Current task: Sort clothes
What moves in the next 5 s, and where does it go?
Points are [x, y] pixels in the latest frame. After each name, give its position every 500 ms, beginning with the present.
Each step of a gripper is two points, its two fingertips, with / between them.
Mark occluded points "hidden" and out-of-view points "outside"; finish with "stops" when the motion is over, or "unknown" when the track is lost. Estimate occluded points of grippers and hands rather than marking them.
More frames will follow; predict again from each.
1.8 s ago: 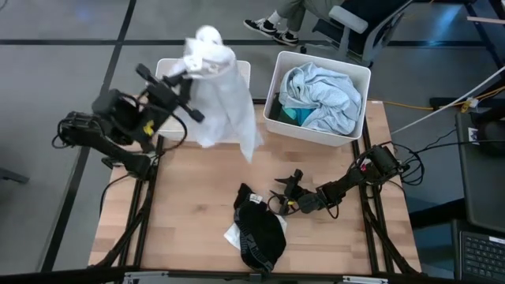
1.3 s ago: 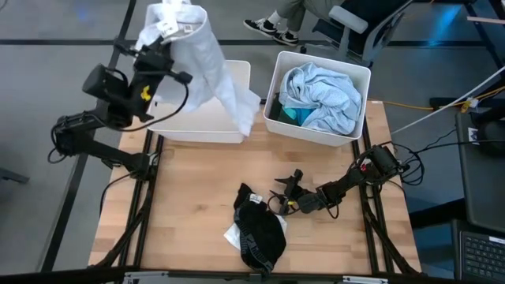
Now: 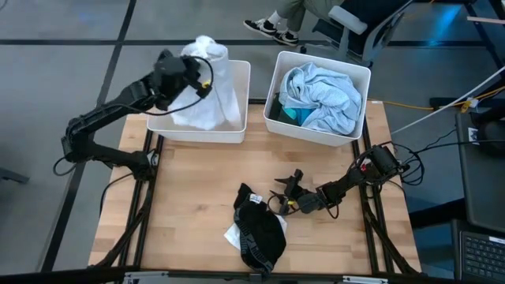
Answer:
large white garment: [204, 88] [205, 99] [206, 101] stops
black underwear: [259, 229] [259, 229] [259, 229] [259, 229] [259, 229] [259, 229] [259, 229] [259, 229] [248, 221] [234, 211] [216, 176]
small white cloth: [255, 231] [255, 231] [255, 231] [255, 231] [255, 231] [255, 231] [255, 231] [255, 231] [250, 222] [243, 210] [235, 205]
robot's left gripper: [196, 61]/[197, 61] [203, 86]/[204, 87] [202, 93]/[203, 95] [199, 87]/[206, 93] [227, 114]/[232, 124] [241, 168]/[243, 179] [252, 206]/[252, 216] [251, 211]/[251, 220] [249, 217]/[249, 217] [219, 191]/[219, 192] [201, 149]/[201, 150]
robot's right gripper: [270, 190]/[275, 180] [270, 190]/[275, 180] [270, 190]/[275, 180] [270, 190]/[275, 180] [270, 190]/[275, 180] [270, 190]/[275, 180] [271, 201]/[275, 191] [274, 208]/[278, 197] stops

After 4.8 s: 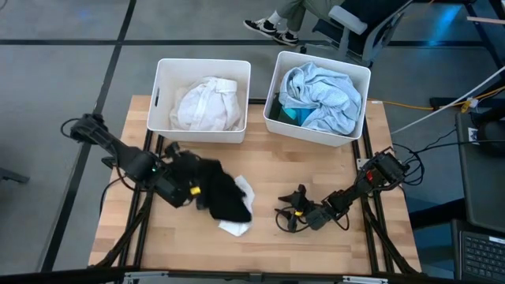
black underwear: [219, 189] [211, 157] [203, 172] stops
small white cloth: [235, 206] [234, 204] [234, 204] [234, 204] [234, 204] [234, 204] [235, 204] [237, 203] [235, 185] [232, 154] [225, 124]
robot's left gripper: [202, 165]/[202, 165] [196, 142]/[196, 143] [189, 158]/[190, 159] [185, 160]/[192, 167] [225, 183]/[227, 195] [231, 199]/[234, 210] [230, 198]/[234, 208] [231, 204]/[232, 205] [238, 209]/[238, 209] [243, 181]/[243, 182] [221, 117]/[221, 117]

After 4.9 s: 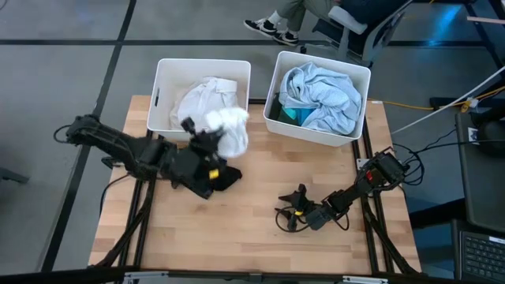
black underwear: [201, 172] [201, 172] [201, 172] [201, 172] [201, 172] [201, 172] [202, 172] [209, 176] [224, 187] [238, 197] [247, 184]
small white cloth: [229, 130] [211, 98] [209, 98] [211, 104] stops
robot's left gripper: [224, 128]/[224, 129] [209, 88]/[210, 89] [204, 86]/[209, 89] [208, 96]/[216, 105] [205, 147]/[209, 158] [199, 169]/[201, 180] [199, 175]/[199, 186] [202, 182]/[202, 190] [216, 195]/[216, 195] [229, 205]/[229, 205] [246, 191]/[246, 191]

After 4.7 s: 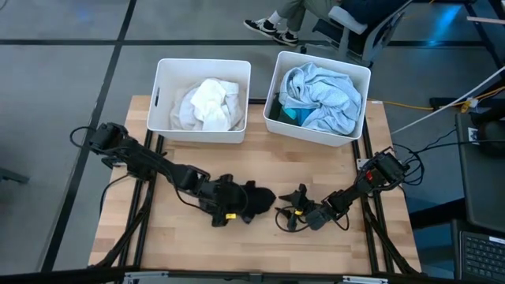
black underwear: [244, 201] [248, 172] [223, 116] [204, 97] [192, 94] [195, 107] stops
robot's left gripper: [239, 206]/[239, 206] [244, 169]/[244, 170] [211, 94]/[211, 94] [191, 68]/[192, 68] [187, 75]/[190, 78] [200, 86]/[209, 95] [224, 147]/[225, 159] [221, 164]/[221, 171] [217, 163]/[217, 168] [215, 159]/[216, 163] [214, 157]/[215, 162]
robot's right gripper: [275, 208]/[279, 198] [275, 208]/[279, 198] [275, 208]/[279, 198] [275, 208]/[279, 198] [275, 208]/[279, 198] [275, 208]/[279, 198] [275, 207]/[279, 197] [274, 209]/[277, 198] [287, 197]/[287, 192] [300, 181]/[300, 181] [305, 171]/[305, 171]

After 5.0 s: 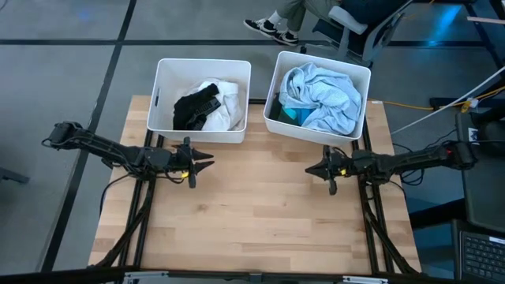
robot's left gripper: [214, 157]/[215, 162] [214, 157]/[215, 162] [212, 157]/[212, 160] [207, 169]/[207, 169] [202, 163]/[202, 163] [200, 156]/[200, 156] stops
robot's right gripper: [305, 171]/[305, 171] [313, 166]/[313, 166] stops

